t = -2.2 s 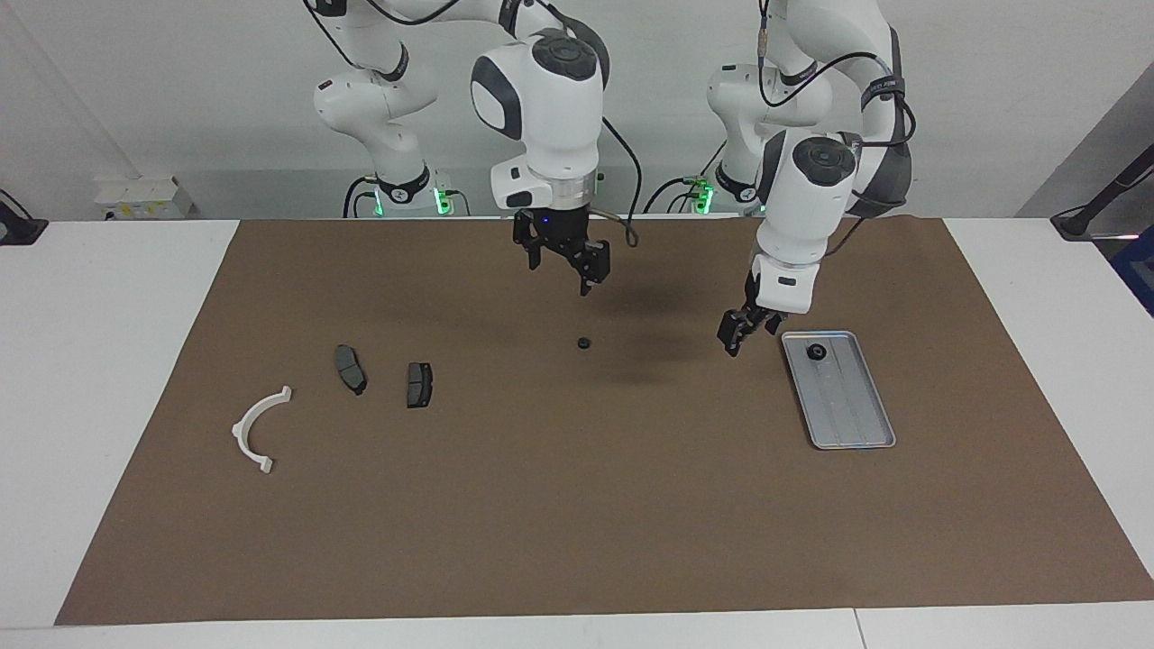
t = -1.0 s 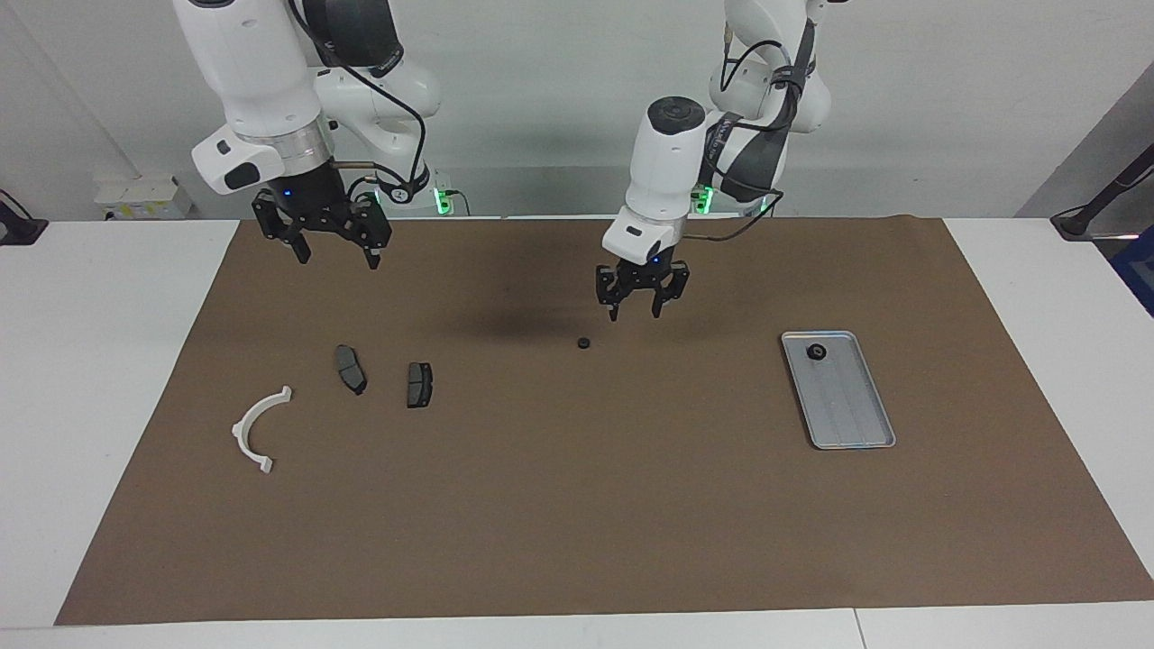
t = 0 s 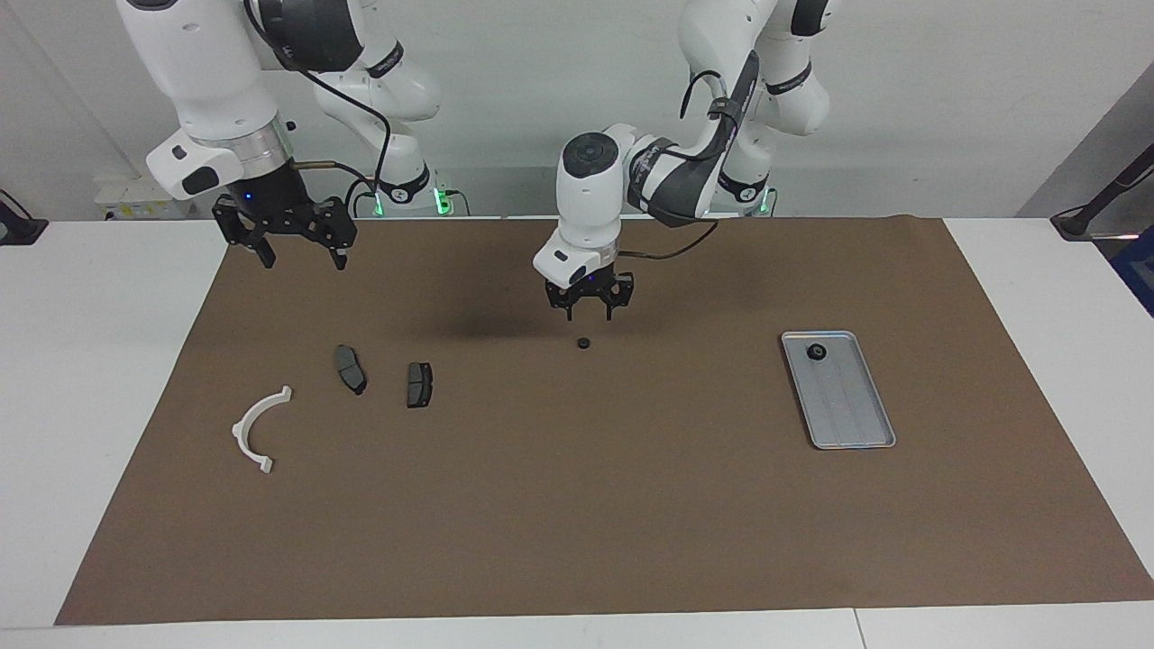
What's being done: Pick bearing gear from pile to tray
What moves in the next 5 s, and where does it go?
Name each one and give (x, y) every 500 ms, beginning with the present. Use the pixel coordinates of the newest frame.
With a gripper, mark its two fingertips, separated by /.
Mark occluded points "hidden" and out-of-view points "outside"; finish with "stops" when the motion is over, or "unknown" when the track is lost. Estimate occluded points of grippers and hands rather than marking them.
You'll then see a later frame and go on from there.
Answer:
robot's left gripper: (570, 319)/(606, 318) (570, 332)/(606, 331) (570, 341)/(605, 340) (570, 344)/(605, 343) (570, 347)/(604, 346) (572, 350)/(605, 349) (572, 350)/(605, 350) (574, 350)/(607, 349) (574, 351)/(605, 350) (580, 352)/(599, 352) (585, 352)/(595, 352)

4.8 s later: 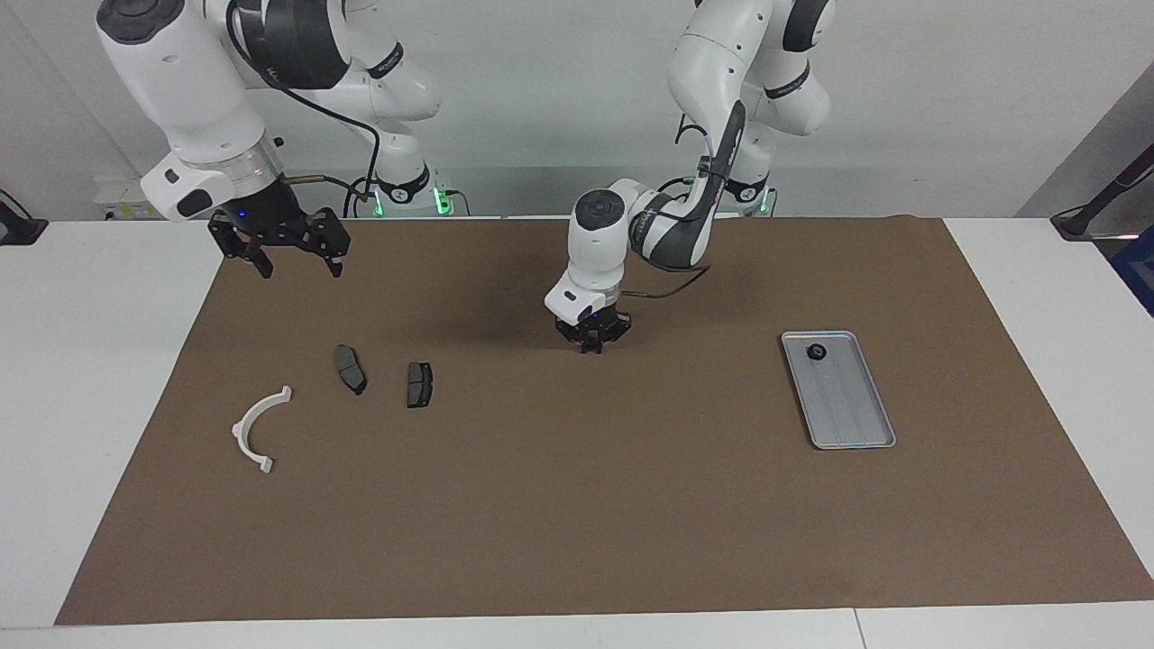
small black bearing gear: (591, 348) (596, 350) (625, 353) (751, 355) (841, 361) (872, 372) (854, 382) (842, 388) stops
robot's left gripper: (583, 352)/(595, 352) (589, 352)/(599, 351) (635, 356)/(646, 355) (797, 360)/(808, 357) (904, 363)/(915, 361) (868, 375)/(878, 374) (842, 390)/(852, 389) (841, 393)/(851, 391) stops

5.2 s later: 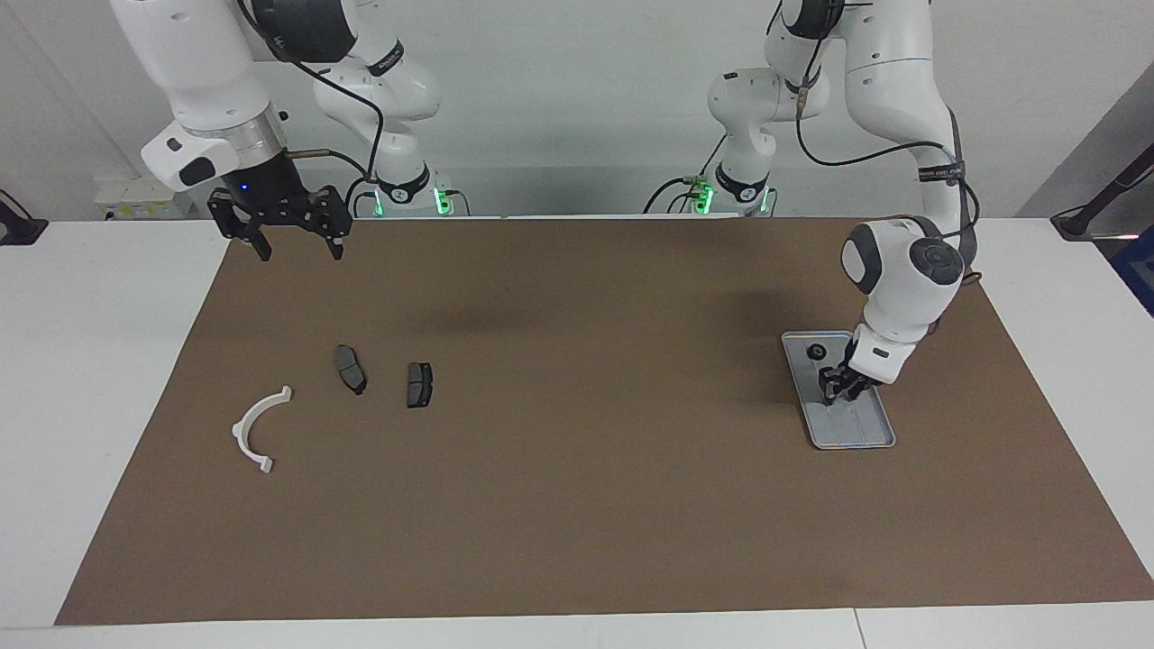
robot's left gripper: (833, 402)/(851, 398) (841, 391)/(885, 380) (896, 336)/(940, 321) (901, 246)/(948, 232) (880, 217)/(931, 205) (882, 221)/(935, 211) (872, 237)/(926, 228) (873, 236)/(928, 227) (877, 243)/(932, 235) stops

